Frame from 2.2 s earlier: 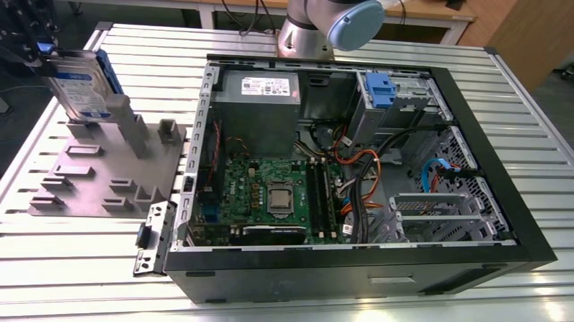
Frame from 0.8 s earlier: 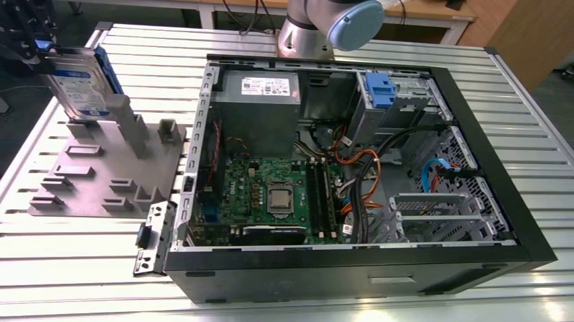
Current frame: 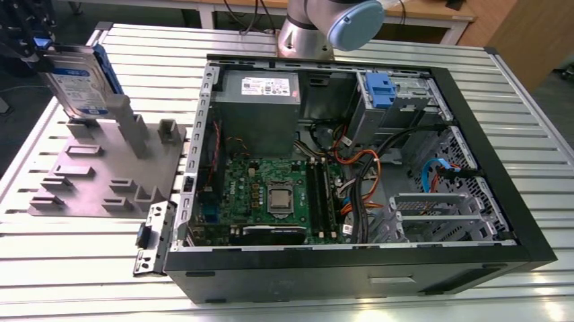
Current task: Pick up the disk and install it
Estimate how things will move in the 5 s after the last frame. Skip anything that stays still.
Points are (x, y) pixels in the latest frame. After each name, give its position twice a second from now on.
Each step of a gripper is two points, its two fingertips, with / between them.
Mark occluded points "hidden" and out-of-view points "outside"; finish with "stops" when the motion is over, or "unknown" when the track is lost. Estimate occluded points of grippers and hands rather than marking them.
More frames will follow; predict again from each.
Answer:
hard disk in blue caddy: (86, 84) (85, 83) (85, 82) (84, 81) (84, 80) (83, 79) (83, 78) (82, 77) stops
gripper: (57, 60)/(48, 71) (56, 60)/(48, 71) (56, 59)/(47, 70) (55, 58)/(46, 69) (54, 56)/(45, 67) (53, 55)/(45, 66) (52, 54)/(44, 65) (52, 53)/(43, 64) (51, 51)/(42, 62) stops

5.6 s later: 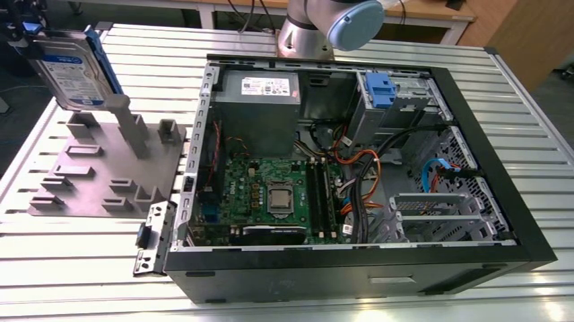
hard disk in blue caddy: (80, 72) (79, 70) (78, 69) (76, 67) (76, 66) (75, 65) (75, 64) (74, 62) (72, 60) (71, 58) (69, 56)
gripper: (48, 47)/(39, 58) (46, 45)/(37, 55) (45, 42)/(35, 53) (44, 41)/(34, 51) (43, 39)/(33, 50) (42, 38)/(33, 49) (42, 38)/(32, 48) (40, 36)/(31, 46) (40, 35)/(30, 45) (38, 32)/(28, 43) (37, 29)/(27, 40)

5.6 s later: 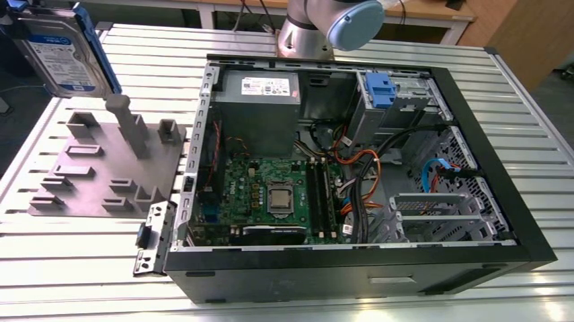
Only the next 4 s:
hard disk in blue caddy: (68, 55) (68, 54) (68, 54) (67, 53) (67, 52) (65, 50) (64, 48) (62, 46) (61, 44)
gripper: (36, 28)/(26, 38) (35, 27)/(25, 37) (35, 26)/(24, 36) (34, 26)/(24, 36) (34, 25)/(24, 35) (32, 23)/(22, 33) (31, 20)/(20, 30) (29, 16)/(18, 27) (27, 13)/(16, 24)

